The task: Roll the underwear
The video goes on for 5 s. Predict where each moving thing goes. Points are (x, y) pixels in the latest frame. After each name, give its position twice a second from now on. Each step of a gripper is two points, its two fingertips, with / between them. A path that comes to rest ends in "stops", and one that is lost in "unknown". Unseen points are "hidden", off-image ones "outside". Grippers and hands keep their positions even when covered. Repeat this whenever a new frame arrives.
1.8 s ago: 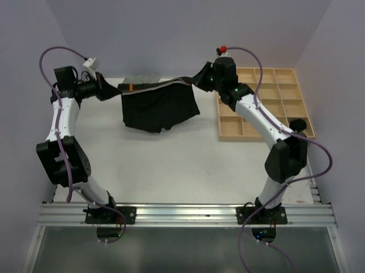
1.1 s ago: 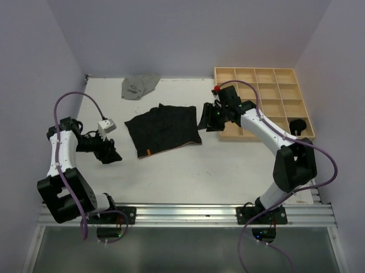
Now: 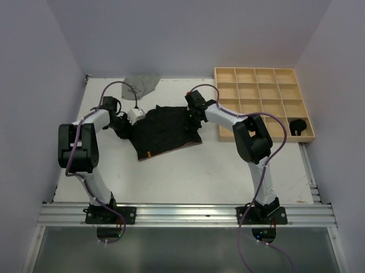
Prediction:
black underwear with orange tag: (165, 131) (163, 134) (158, 137) (151, 140) (149, 141) stops
robot's left gripper: (130, 136)/(131, 138) (139, 140)/(141, 148) (136, 136)/(138, 139) (137, 164)/(137, 168) (138, 145)/(140, 152) (134, 162)/(136, 167) (127, 102)/(133, 112) (130, 101)/(136, 105) (132, 105)/(138, 108) (135, 108)/(138, 110) (133, 109)/(137, 111)
robot's right gripper: (185, 131)/(187, 131) (178, 121)/(181, 121) (181, 149)/(186, 148) (173, 134)/(177, 133) (174, 145)/(177, 144) (171, 164)/(173, 163) (170, 114)/(182, 112) (175, 111)/(187, 111) (171, 111)/(179, 111) (169, 115)/(175, 115) (170, 115)/(176, 114)

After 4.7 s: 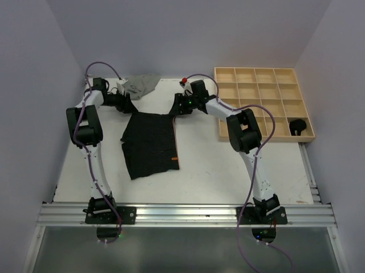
black underwear with orange tag: (149, 144) (150, 143) (150, 142) (149, 138) (149, 138) (149, 138) (150, 138) (151, 137) (152, 137) stops
robot's left gripper: (135, 109)/(138, 111) (134, 109)/(136, 111) (136, 112)/(136, 112) (134, 98)/(134, 98) (130, 111)/(130, 111) (126, 133)/(126, 133) (123, 142)/(125, 145) (118, 136)/(120, 142) (116, 139)/(118, 146) (130, 144)/(132, 151) (129, 141)/(132, 148)
robot's right gripper: (169, 115)/(175, 115) (173, 115)/(176, 114) (176, 114)/(176, 114) (177, 108)/(177, 108) (175, 109)/(175, 109) (172, 140)/(172, 140) (167, 154)/(170, 151) (160, 160)/(162, 158) (171, 156)/(172, 155) (183, 148)/(187, 148) (174, 151)/(179, 153)

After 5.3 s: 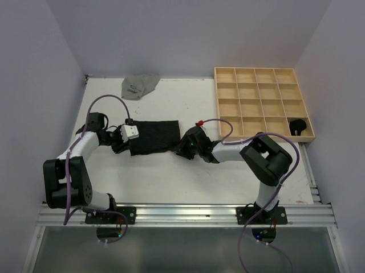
robot's left gripper: (129, 139)/(131, 147) (128, 135)/(130, 143) (133, 138)/(134, 148) (138, 146)/(137, 155) (137, 150)/(137, 150) (134, 153)/(134, 153) (134, 149)/(133, 156) (139, 135)/(139, 142) (139, 130)/(141, 135) (136, 133)/(139, 138) (142, 138)/(143, 140)
robot's right gripper: (173, 150)/(177, 153) (172, 148)/(177, 152) (176, 151)/(177, 151) (177, 150)/(177, 150) (177, 150)/(177, 150) (179, 150)/(179, 150) (178, 149)/(179, 151) (182, 131)/(185, 132) (174, 135)/(176, 135) (179, 146)/(180, 146) (173, 137)/(176, 138)

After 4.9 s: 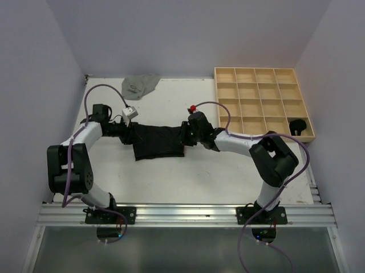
black underwear with orange tag: (159, 142) (159, 142) (160, 145) (159, 148) stops
robot's left gripper: (141, 138)/(143, 140) (139, 112)/(142, 115) (138, 132)/(138, 132) (130, 132)/(132, 134) (136, 120)/(139, 123) (143, 147)/(144, 148) (137, 137)/(139, 140) (140, 148)/(142, 149) (131, 138)/(133, 147) (132, 148)/(133, 158) (137, 160)/(136, 169)
robot's right gripper: (175, 141)/(178, 142) (168, 117)/(172, 118) (175, 132)/(179, 132) (177, 139)/(181, 139) (176, 131)/(181, 131) (172, 152)/(175, 153) (172, 144)/(176, 144) (173, 154)/(176, 154) (174, 162)/(179, 150) (184, 171)/(186, 158) (179, 163)/(179, 162)

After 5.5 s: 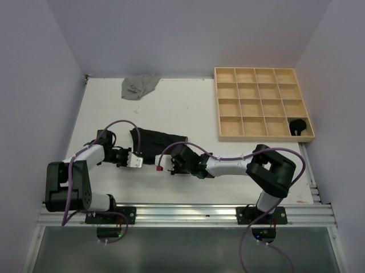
black underwear with orange tag: (159, 148) (159, 161) (156, 156) (152, 145) (150, 140) (142, 158) (138, 156) (144, 134) (144, 134) (144, 135) (143, 138)
robot's left gripper: (137, 160)/(136, 160) (132, 172)/(132, 172) (132, 150)/(132, 150) (140, 140)/(140, 141) (117, 108)/(125, 120) (120, 139)/(130, 148) (129, 139)/(137, 145) (152, 101)/(161, 112) (121, 92)/(131, 98) (125, 132)/(133, 136) (126, 135)/(133, 140)
robot's right gripper: (178, 165)/(178, 163) (178, 182)/(178, 180) (176, 171)/(176, 170) (172, 145)/(172, 145) (173, 149)/(174, 150) (154, 180)/(156, 181) (165, 147)/(169, 147) (184, 141)/(188, 139) (159, 133)/(163, 131) (153, 146)/(155, 145) (143, 165)/(145, 165)

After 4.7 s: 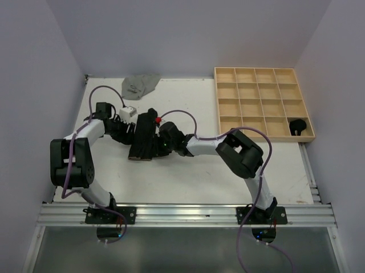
robot's left gripper: (127, 138)/(134, 142) (122, 134)/(129, 141) (123, 149)/(129, 156) (127, 133)/(133, 138) (125, 137)/(132, 143) (131, 147)/(138, 154) (130, 148)/(133, 151) (133, 149)/(133, 149) (134, 150)/(138, 153) (136, 152)/(136, 152) (139, 146)/(139, 146)
robot's right gripper: (150, 155)/(152, 155) (146, 166)/(149, 166) (137, 162)/(140, 161) (138, 151)/(141, 152) (142, 147)/(146, 148) (143, 154)/(147, 154) stops

